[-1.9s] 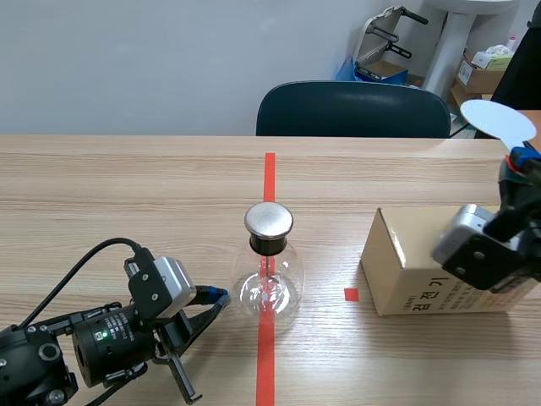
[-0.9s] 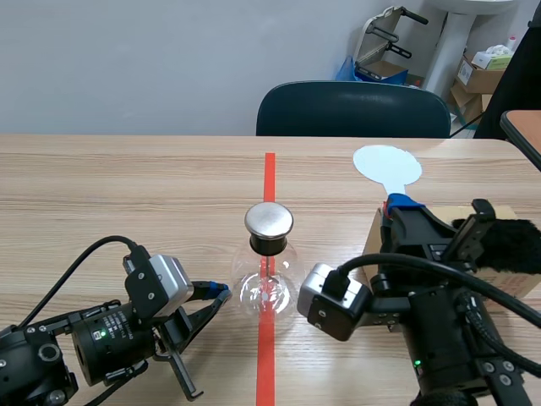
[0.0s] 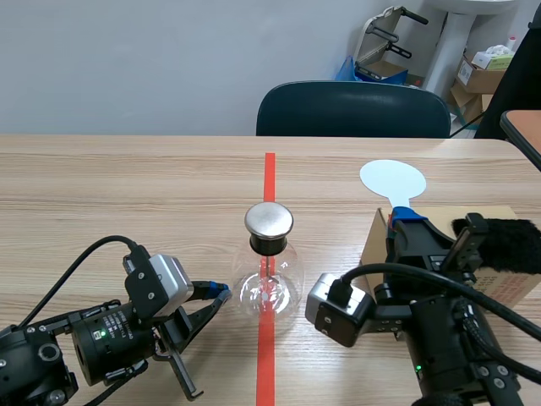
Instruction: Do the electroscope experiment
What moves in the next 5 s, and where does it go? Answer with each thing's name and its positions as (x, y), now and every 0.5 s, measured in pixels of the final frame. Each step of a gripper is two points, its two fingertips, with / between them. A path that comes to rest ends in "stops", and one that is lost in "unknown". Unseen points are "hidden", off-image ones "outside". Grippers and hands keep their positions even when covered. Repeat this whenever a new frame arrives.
white round plastic paddle: (394, 184) (394, 184) (394, 184) (394, 184) (394, 184) (394, 184) (394, 184) (389, 184) (366, 186) (343, 188) (281, 192)
robot's right gripper: (397, 223)/(398, 222) (397, 223)/(398, 222) (397, 223)/(398, 222) (397, 223)/(398, 222) (397, 223)/(398, 222) (397, 223)/(398, 222) (397, 223)/(398, 222) (397, 223)/(398, 222) (396, 223)/(397, 222) (353, 229)/(354, 228) (303, 235)/(303, 234)

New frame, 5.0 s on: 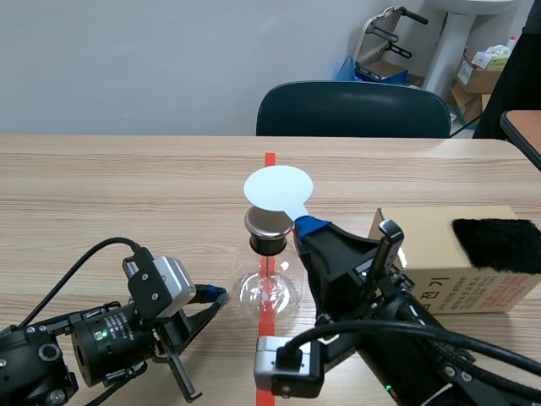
white round plastic paddle: (281, 192) (267, 206) (267, 206) (337, 189) (391, 178) (390, 178) (305, 190) (261, 209) (261, 209) (333, 193) (406, 178)
robot's right gripper: (303, 235)/(303, 234) (291, 247)/(291, 246) (291, 247)/(291, 246) (346, 223)/(347, 222) (403, 216)/(404, 214) (391, 216)/(392, 215) (320, 232)/(321, 231) (287, 250)/(287, 249) (287, 250)/(287, 249) (322, 232)/(322, 231) (407, 215)/(407, 214)

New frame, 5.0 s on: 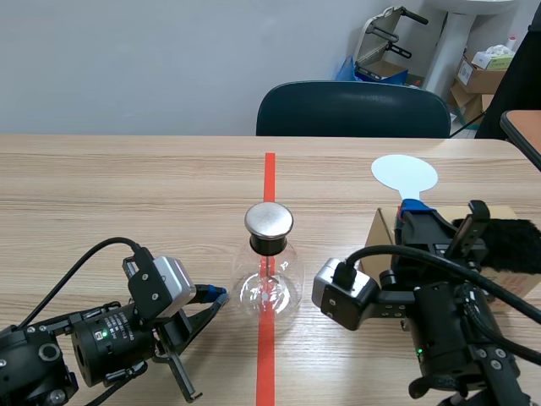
white round plastic paddle: (406, 178) (410, 178) (410, 178) (410, 178) (410, 178) (410, 178) (337, 185) (279, 201) (263, 208) stops
robot's right gripper: (407, 215)/(407, 214) (410, 215)/(411, 214) (410, 215)/(411, 214) (410, 215)/(411, 214) (410, 215)/(411, 214) (410, 215)/(411, 214) (349, 223)/(349, 222) (300, 242)/(301, 241) (288, 249)/(288, 248) stops

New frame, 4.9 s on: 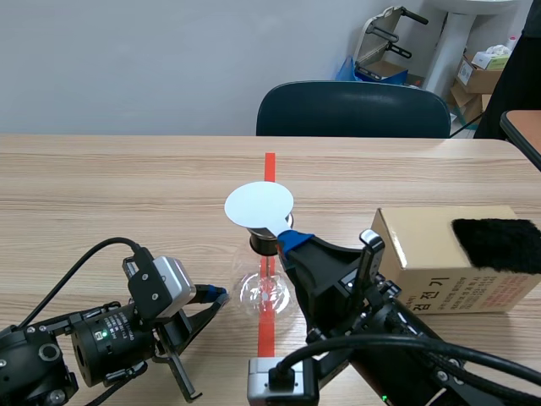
white round plastic paddle: (263, 208) (263, 208) (263, 208) (263, 208) (263, 208) (263, 208) (314, 192) (362, 180) (386, 178) (338, 190) (273, 207)
robot's right gripper: (288, 249)/(288, 248) (288, 249)/(288, 248) (288, 249)/(288, 248) (288, 249)/(288, 248) (288, 249)/(288, 248) (288, 249)/(288, 248) (313, 236)/(314, 234) (406, 215)/(407, 214) (410, 215)/(411, 214) (329, 229)/(329, 228) (288, 249)/(288, 248)

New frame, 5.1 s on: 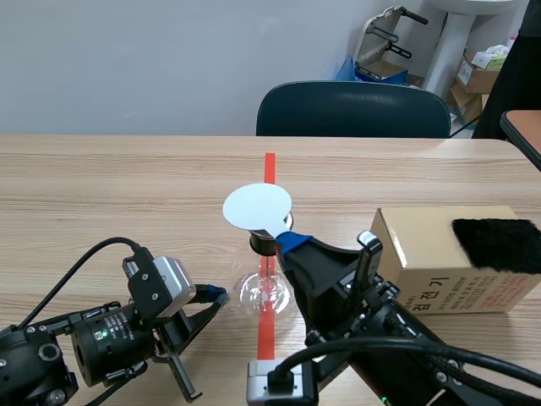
white round plastic paddle: (260, 210) (261, 209) (324, 188) (399, 178) (384, 178) (346, 186) (308, 196) (270, 207) (307, 192) (359, 180) (369, 178)
robot's right gripper: (286, 251)/(286, 250) (286, 251)/(287, 249) (335, 227)/(335, 226) (409, 215)/(410, 214) (401, 215)/(402, 214) (332, 228)/(332, 227) (290, 248)/(290, 247) (287, 250)/(287, 249) (320, 232)/(320, 231) (376, 217)/(376, 216) (376, 217)/(376, 216)

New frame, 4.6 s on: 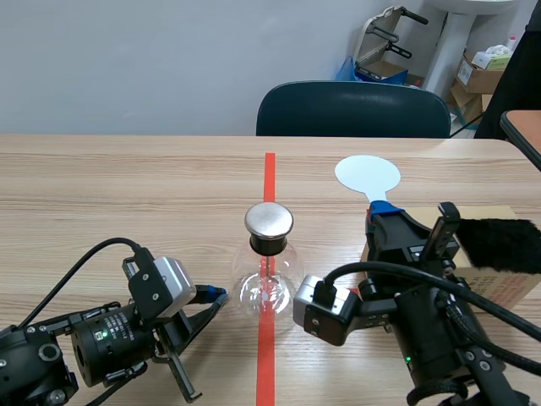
white round plastic paddle: (369, 178) (369, 178) (369, 178) (369, 178) (369, 178) (369, 178) (369, 178) (384, 180) (447, 234) (441, 237) (437, 248)
robot's left gripper: (227, 298)/(227, 298) (226, 299)/(226, 299) (225, 300)/(225, 300) (225, 300)/(225, 300) (225, 300)/(225, 300) (225, 300)/(225, 300) (215, 291)/(216, 292) (168, 315)/(180, 362) (130, 350)/outside (114, 360)/outside (116, 354)/outside
robot's right gripper: (376, 217)/(376, 216) (376, 217)/(376, 216) (376, 217)/(376, 216) (376, 217)/(376, 216) (376, 217)/(376, 216) (376, 217)/(376, 216) (375, 217)/(376, 216) (394, 226)/(394, 225) (463, 280)/(464, 279) (454, 280)/(454, 279) (449, 293)/(449, 292)

